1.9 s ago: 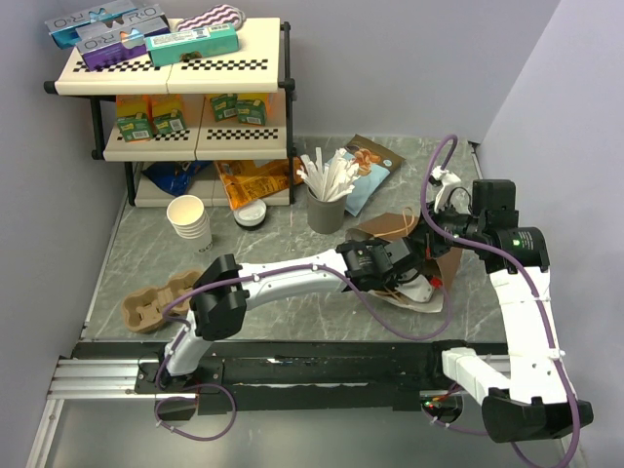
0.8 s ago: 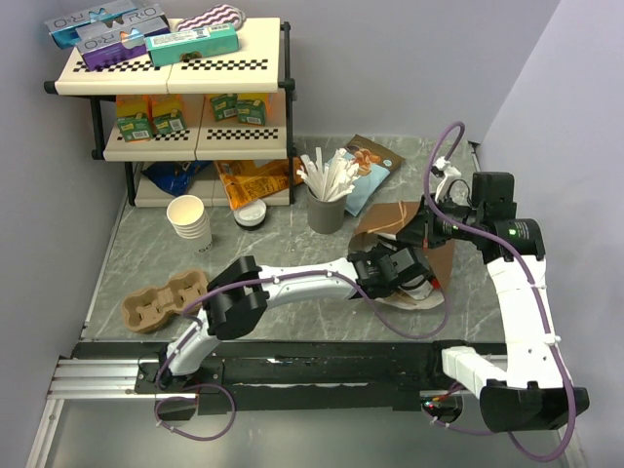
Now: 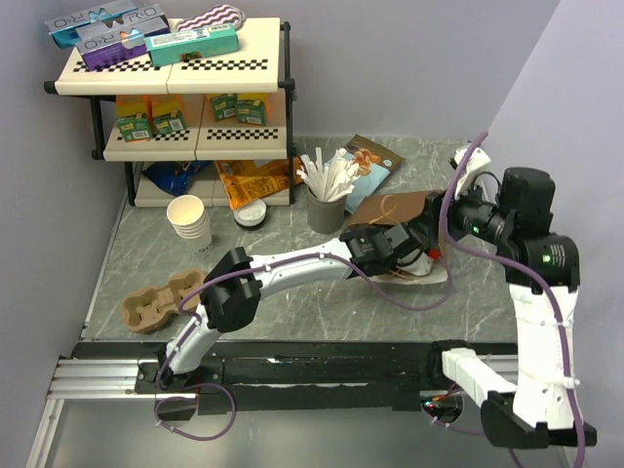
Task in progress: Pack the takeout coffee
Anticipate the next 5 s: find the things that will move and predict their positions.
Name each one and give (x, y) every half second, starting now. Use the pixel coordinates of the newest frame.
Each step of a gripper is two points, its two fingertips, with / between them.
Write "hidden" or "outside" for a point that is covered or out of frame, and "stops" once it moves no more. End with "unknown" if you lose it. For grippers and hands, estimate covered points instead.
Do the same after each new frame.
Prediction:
brown paper bag: (400, 237) (403, 238) (406, 238) (410, 224) (410, 205) stops
white lidded coffee cup: hidden hidden hidden hidden hidden (295, 283) (305, 282) stops
robot's left gripper: (376, 223)/(370, 249) (374, 226)/(369, 253) (379, 211)/(377, 240) (385, 195)/(384, 230) (288, 244)/(281, 279) (297, 266)/(287, 294) (307, 263)/(298, 293) (320, 257)/(313, 293) (293, 217)/(305, 253) (289, 227)/(298, 264) (290, 225)/(297, 263)
robot's right gripper: (409, 223)/(435, 207) (422, 217)/(452, 207) (432, 210)/(460, 202) (430, 202)/(458, 196) (428, 207)/(455, 200) (427, 201)/(454, 194) (426, 201)/(452, 194) (424, 201)/(451, 193) (432, 196)/(462, 184) (438, 196)/(464, 181) (440, 178)/(463, 159)

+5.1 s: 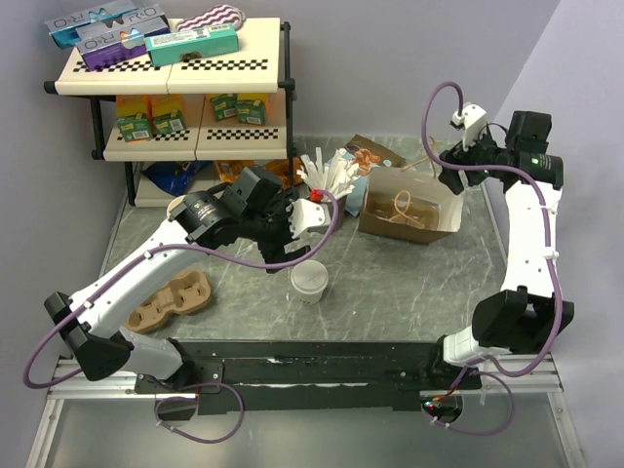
brown paper bag: (409, 204) (409, 203) (406, 221) (403, 251) (403, 259) stops
brown pulp cup carrier: (403, 215) (403, 215) (399, 234) (397, 263) (398, 269) (399, 266) (399, 265) (402, 265) (402, 265) (397, 268) (393, 270)
robot's left gripper: (290, 225)/(297, 263) (289, 227)/(296, 265) (293, 230)/(297, 268) (304, 254)/(298, 292) (315, 258)/(307, 293) (318, 255)/(308, 288) (314, 260)/(301, 291) (314, 265)/(302, 293) (314, 265)/(303, 293) (305, 272)/(296, 298) (286, 260)/(280, 293)
robot's right gripper: (439, 178)/(462, 158) (427, 190)/(439, 173) (436, 202)/(436, 202) (435, 248)/(435, 248) (430, 252)/(430, 252) stops

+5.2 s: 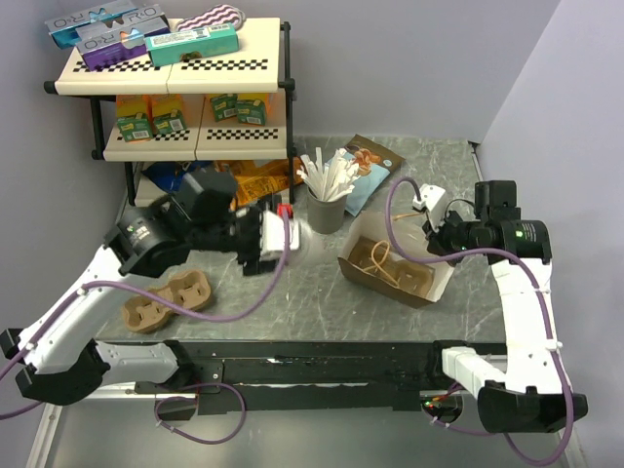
brown paper bag: (398, 258) (400, 258) (400, 258) (398, 258) (397, 260) (394, 267) (395, 268) (391, 269) (387, 271) stops
white lidded coffee cup: (300, 242) (354, 238) (377, 243) (387, 252) (392, 254) (395, 259) (394, 259) (387, 263) stops
robot's left gripper: (288, 225)/(288, 262) (334, 210)/(339, 247) (358, 228)/(361, 266) (372, 239)/(371, 275) (383, 241)/(378, 274) (394, 248)/(385, 278) (393, 250)/(382, 278) (384, 260)/(371, 286) (381, 252)/(370, 278) stops
robot's right gripper: (429, 249)/(429, 249) (430, 246)/(430, 246) (433, 244)/(433, 244) (430, 244)/(430, 244) (426, 247)/(426, 247) (422, 249)/(422, 249) (428, 254)/(428, 254) (421, 247)/(421, 247) (411, 257)/(411, 257) stops

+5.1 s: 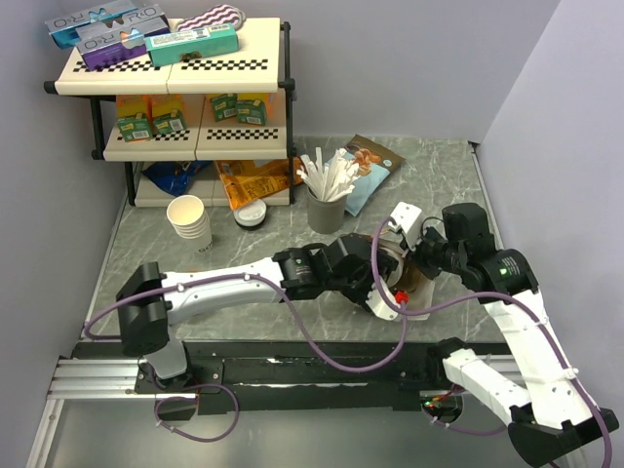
robot's left gripper: (385, 256)/(373, 284) (391, 259)/(379, 285) (397, 262)/(383, 287) (401, 263)/(385, 286) (402, 267)/(384, 290) (404, 267)/(385, 290) (407, 266)/(385, 295) (407, 270)/(385, 299) (402, 264)/(386, 298) (400, 263)/(386, 299) (400, 253)/(386, 290)

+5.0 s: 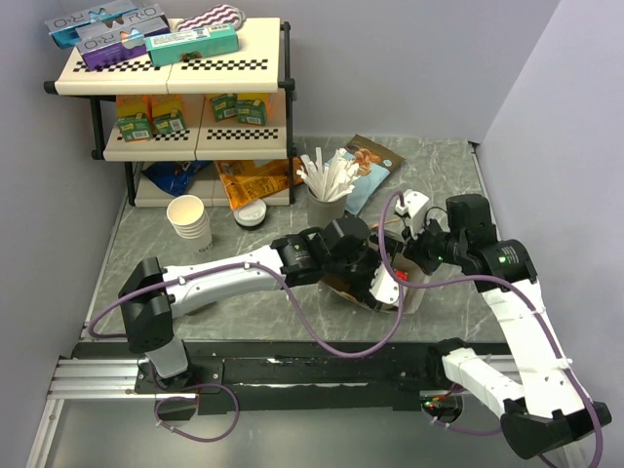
brown paper bag: (376, 270) (378, 256) (379, 251) (381, 247) stops
robot's left gripper: (400, 253)/(386, 290) (410, 233)/(402, 273) (406, 196)/(414, 238) (391, 173)/(407, 217) (352, 161)/(374, 208) (328, 174)/(346, 220) (288, 148)/(313, 190) (304, 155)/(329, 195) (322, 166)/(346, 196) (308, 153)/(333, 177) (298, 153)/(319, 170)
robot's right gripper: (405, 253)/(405, 253) (413, 244)/(413, 244) (416, 238)/(416, 238) (415, 234)/(417, 233) (410, 234)/(423, 222) (408, 224)/(433, 204) (416, 207)/(447, 183) (418, 206)/(430, 193) (404, 231)/(404, 231) (398, 225)/(398, 225) (394, 210)/(394, 210)

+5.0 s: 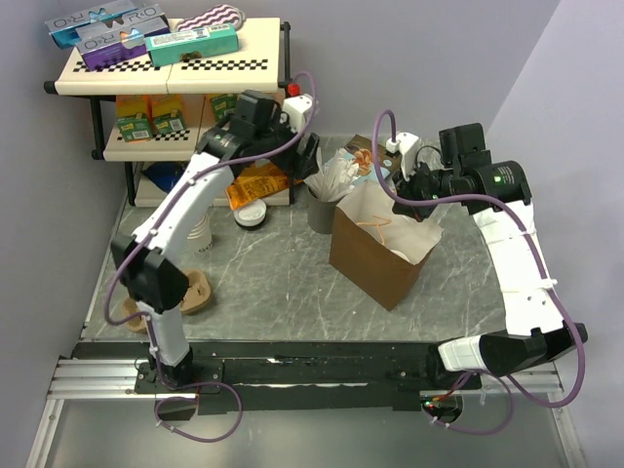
white wrapped straw: (320, 179) (320, 179) (320, 179) (319, 174) (338, 177) (371, 198) hidden (268, 249) stops
robot's left gripper: (296, 152)/(318, 169) (317, 156)/(333, 172) (331, 171)/(336, 176) (337, 165)/(337, 165) (317, 115)/(317, 115) (371, 162)/(381, 188) (306, 102)/(332, 141) (282, 174)/(298, 208) (280, 232)/(278, 255) (286, 236)/(281, 255) (283, 251)/(283, 251)
robot's right gripper: (394, 210)/(394, 210) (398, 208)/(398, 208) (400, 208)/(400, 208) (402, 208)/(402, 208) (424, 186)/(424, 186) (432, 172)/(432, 172) (414, 197)/(444, 178) (422, 194)/(460, 171) (410, 212)/(442, 184) (412, 219)/(444, 191) (411, 218)/(443, 190)

